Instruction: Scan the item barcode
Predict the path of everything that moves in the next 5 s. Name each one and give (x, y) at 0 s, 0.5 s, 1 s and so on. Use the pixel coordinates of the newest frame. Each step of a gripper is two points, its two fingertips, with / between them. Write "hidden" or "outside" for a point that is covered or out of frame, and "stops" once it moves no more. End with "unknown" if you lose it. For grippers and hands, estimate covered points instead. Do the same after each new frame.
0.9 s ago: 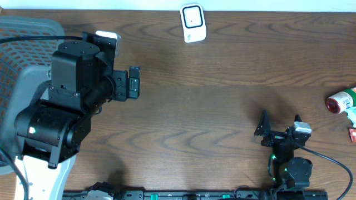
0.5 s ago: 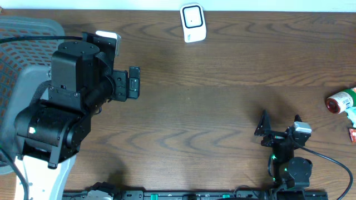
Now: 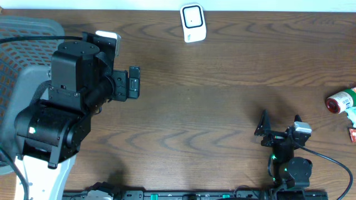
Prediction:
robot's left gripper: (101, 63)/(138, 69) (91, 61)/(130, 68) (85, 101)/(119, 104) (90, 110)/(123, 112) (90, 111)/(121, 113) (93, 112)/(123, 113) stops

